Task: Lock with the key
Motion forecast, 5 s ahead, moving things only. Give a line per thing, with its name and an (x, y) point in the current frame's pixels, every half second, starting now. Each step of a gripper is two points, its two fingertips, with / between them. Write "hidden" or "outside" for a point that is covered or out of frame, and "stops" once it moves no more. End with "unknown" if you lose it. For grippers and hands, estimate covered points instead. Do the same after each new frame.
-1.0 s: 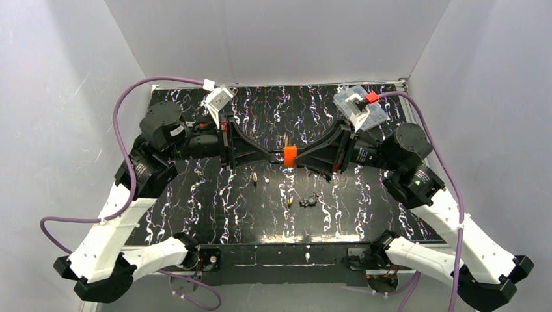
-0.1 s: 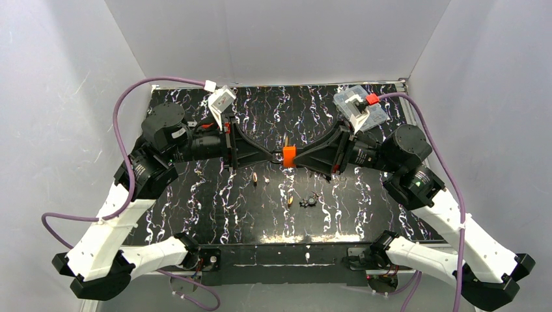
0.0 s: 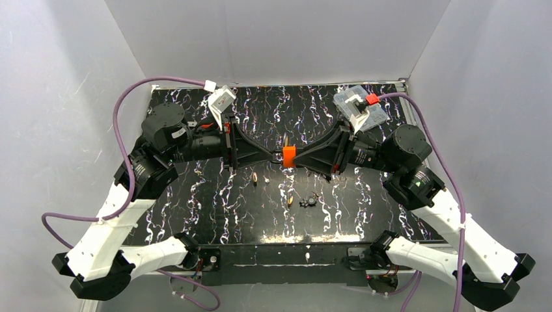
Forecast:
orange padlock: (286, 157) (286, 157) (285, 157) (285, 158) (286, 158) (286, 161) (286, 164) (283, 166) (277, 168) (274, 168) (267, 165)
robot's left gripper: (274, 155)/(274, 155) (274, 156)/(274, 156) (274, 156)/(274, 156) (275, 157)/(275, 157) (276, 157)/(276, 157) (277, 158)/(277, 158) (282, 163)/(282, 164) (279, 166)/(279, 166) (269, 168)/(269, 168) (269, 168)/(269, 169) (256, 163)/(256, 163)
robot's right gripper: (291, 159)/(291, 154) (290, 160)/(290, 155) (290, 161)/(290, 156) (290, 162)/(290, 157) (290, 162)/(290, 157) (290, 163)/(290, 158) (288, 167)/(288, 162) (288, 173)/(290, 162) (292, 181)/(292, 171) (290, 172)/(290, 172) (298, 165)/(298, 164)

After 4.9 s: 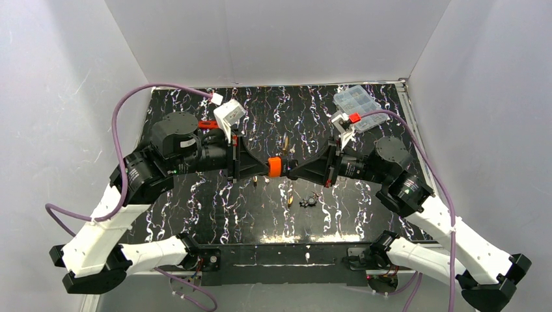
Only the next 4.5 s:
orange padlock: (273, 167) (250, 160) (227, 179) (222, 196) stops
black-headed key: (291, 168) (298, 161) (272, 181) (245, 186) (235, 195) (235, 199) stops
robot's left gripper: (268, 166)/(268, 166) (246, 159)/(246, 159) (224, 182)/(225, 182) (220, 197)/(220, 197) (215, 198)/(223, 195) (204, 182)/(225, 175) (204, 162)/(229, 156) (215, 148)/(239, 145) (234, 138)/(261, 141) (231, 131)/(259, 136)
robot's right gripper: (291, 169)/(291, 169) (300, 162)/(300, 162) (269, 183)/(269, 183) (240, 184)/(240, 184) (228, 188)/(228, 188) (225, 193)/(230, 192) (218, 191)/(230, 188) (228, 176)/(241, 173) (279, 140)/(293, 138) (300, 144)/(316, 142)

